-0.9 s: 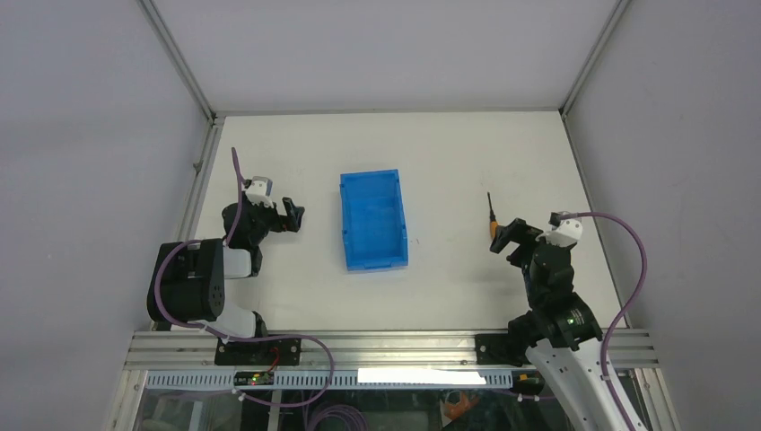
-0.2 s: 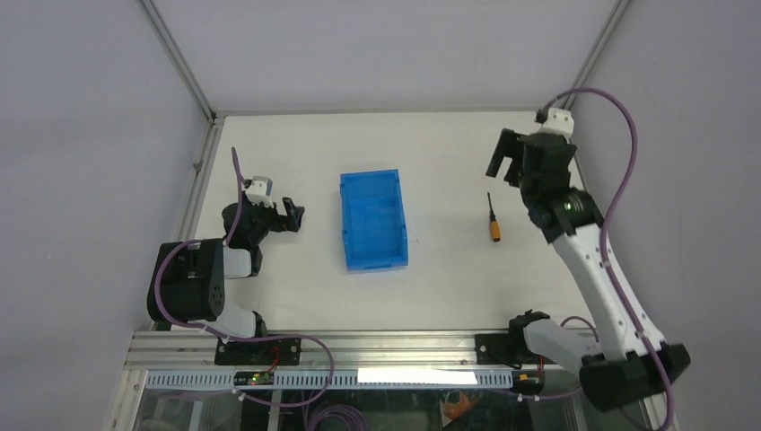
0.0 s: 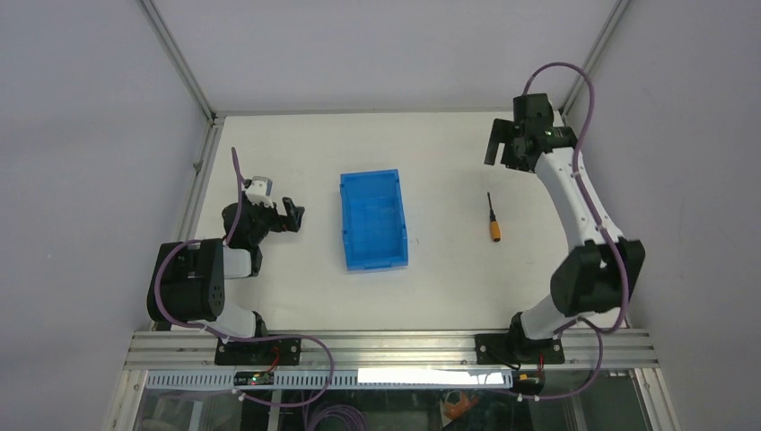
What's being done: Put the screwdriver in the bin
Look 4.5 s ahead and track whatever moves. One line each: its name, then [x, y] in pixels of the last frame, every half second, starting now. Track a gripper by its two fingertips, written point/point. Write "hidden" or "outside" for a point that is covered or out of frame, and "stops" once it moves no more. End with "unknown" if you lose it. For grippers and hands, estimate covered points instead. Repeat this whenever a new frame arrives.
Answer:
orange-handled screwdriver: [493, 219] [493, 219] [498, 198] [442, 176] [383, 200] [374, 228] stops
robot's right gripper: [493, 162]/[530, 168] [485, 224]/[502, 226] [497, 217]/[500, 218] [448, 175]/[453, 175] [378, 205]/[382, 204] [375, 237]/[379, 236] [373, 235]/[382, 233] [367, 206]/[403, 194] [454, 214]/[492, 211] [484, 224]/[521, 231]

